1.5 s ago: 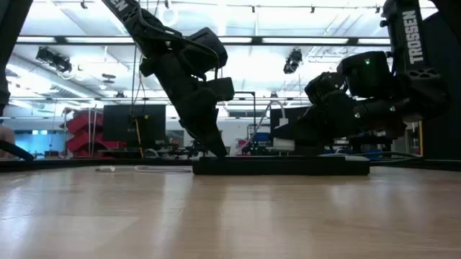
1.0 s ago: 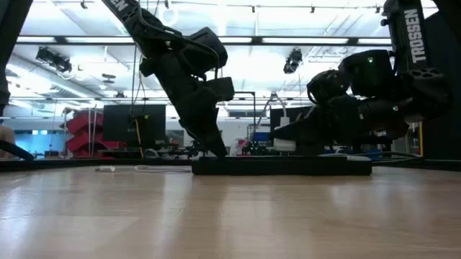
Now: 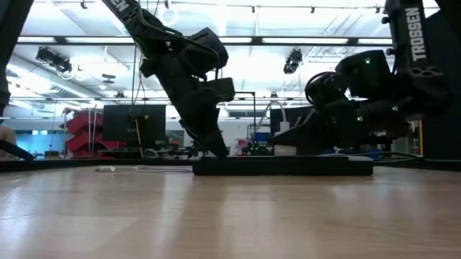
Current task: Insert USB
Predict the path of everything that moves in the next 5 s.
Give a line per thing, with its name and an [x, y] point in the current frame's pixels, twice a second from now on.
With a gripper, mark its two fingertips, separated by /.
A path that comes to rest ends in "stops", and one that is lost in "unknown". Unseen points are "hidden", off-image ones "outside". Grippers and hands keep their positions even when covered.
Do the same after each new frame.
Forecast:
left gripper: [223, 156]/[226, 154] [224, 156]/[227, 154] [225, 156]/[228, 154] [225, 156]/[229, 154] [224, 143]/[228, 140] [241, 101]/[244, 98] [212, 53]/[213, 45] [180, 44]/[179, 36] [171, 55]/[170, 52] [179, 67]/[178, 64] [181, 68]/[180, 65]
right gripper: [271, 141]/[276, 141] [275, 135]/[281, 136] [279, 129]/[287, 131] [284, 122]/[292, 126] [300, 112]/[306, 109] [306, 99]/[312, 92] [310, 89]/[315, 81] [312, 82]/[316, 77] [312, 76]/[314, 73] [313, 86]/[315, 84] [312, 88]/[314, 86]

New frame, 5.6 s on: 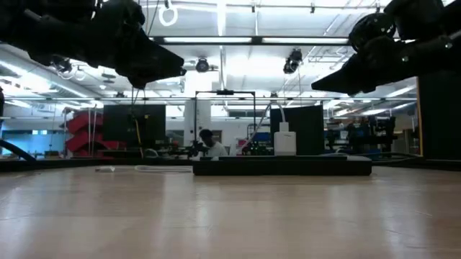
white USB charger: [285, 143] [285, 143] [285, 143] [285, 143] [285, 143] [285, 143] [285, 143] [284, 143] [285, 143] [284, 126] [274, 100]
white USB cable: [206, 155] [206, 155] [206, 155] [206, 155] [206, 155] [206, 155] [206, 155] [206, 155] [206, 155] [206, 151] [203, 144]
left gripper: [185, 72]/[183, 62] [219, 92]/[213, 86] [252, 113]/[244, 111] [286, 133]/[274, 135] [291, 137]/[281, 139] [296, 142]/[287, 142] [296, 143]/[290, 142] [296, 143]/[292, 142] [297, 143]/[293, 142] [297, 125]/[293, 125] [285, 99]/[282, 99]
right gripper: [311, 87]/[313, 85] [311, 88]/[313, 86] [311, 89]/[313, 87] [310, 90]/[313, 88] [312, 113]/[315, 111] [313, 136]/[316, 134] [303, 152]/[305, 150] [294, 153]/[297, 150] [294, 153]/[297, 150] [293, 153]/[296, 150] [291, 147]/[294, 145]

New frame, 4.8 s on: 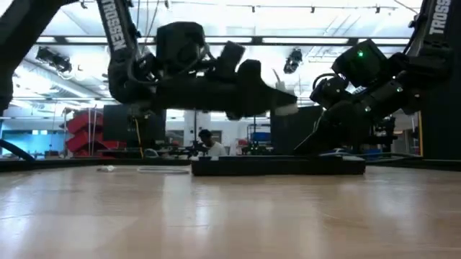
white USB charger: [284, 102] [259, 96] [270, 86] [275, 84] [274, 90] [272, 98] [270, 103] [269, 104] [266, 108] [255, 120] [227, 128]
white USB cable: [206, 145] [197, 143] [200, 139] [202, 137] [202, 139] [201, 141] [201, 143] [200, 143] [201, 142] [207, 134] [210, 139]
left gripper: [297, 99]/[292, 100] [268, 98]/[265, 97] [281, 84]/[278, 85] [287, 81]/[284, 82] [285, 88]/[282, 89] [283, 97]/[280, 97] [281, 103]/[278, 103] [280, 103]/[277, 103] [277, 109]/[274, 108] [265, 121]/[262, 120] [233, 128]/[232, 126]
right gripper: [292, 153]/[295, 150] [290, 140]/[292, 137] [285, 94]/[289, 89] [280, 67]/[285, 60] [270, 67]/[276, 61] [259, 76]/[266, 74] [256, 81]/[261, 79] [258, 81]/[261, 80] [259, 78]/[262, 76] [267, 52]/[271, 50] [271, 72]/[275, 70]

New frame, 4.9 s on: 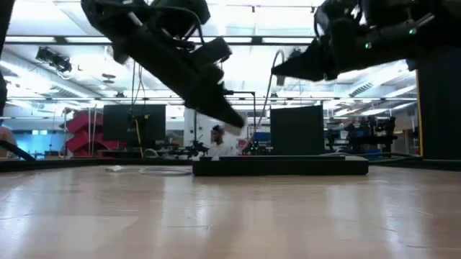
white USB charger: [236, 124] [194, 143] [153, 163] [163, 163] [163, 163] [163, 163] [163, 163] [163, 163] [163, 163] [153, 163] [151, 163]
white USB cable: [210, 139] [209, 140] [209, 141] [206, 131] [207, 136] [184, 147] [183, 146] [179, 144] [154, 148] [130, 159] [125, 164]
left gripper: [243, 125]/[241, 123] [195, 141]/[199, 139] [148, 158]/[158, 155] [236, 89]/[243, 82] [259, 86]/[254, 84] [236, 103]/[243, 79] [233, 91]/[249, 76] [230, 88]/[237, 74] [184, 92]/[187, 86] [156, 130]/[161, 127] outside
right gripper: [272, 71]/[275, 70] [271, 74]/[274, 72] [270, 76]/[274, 75] [269, 41]/[273, 38] [267, 58]/[271, 55] [240, 94]/[244, 89] [237, 91]/[242, 86] [233, 90]/[240, 80] [232, 93]/[242, 79] [231, 92]/[241, 79] [253, 72]/[261, 61]

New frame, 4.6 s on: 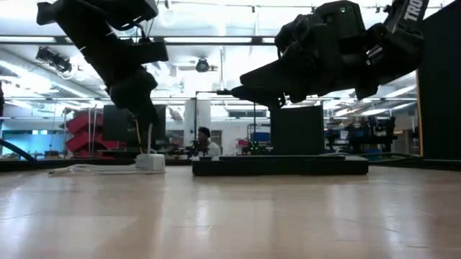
left gripper: [152, 140]/[158, 136] outside outside outside outside [125, 31]/[123, 28] [130, 56]/[129, 53] [132, 70]/[131, 67] [133, 79]/[132, 77] stops
right gripper: [230, 92]/[241, 78] [259, 66]/[266, 56] [287, 41]/[292, 34] [314, 20]/[317, 16] [338, 17]/[340, 14] [361, 15]/[363, 12] [353, 59]/[355, 57] [351, 66]/[354, 63] [351, 60]/[353, 58] stops

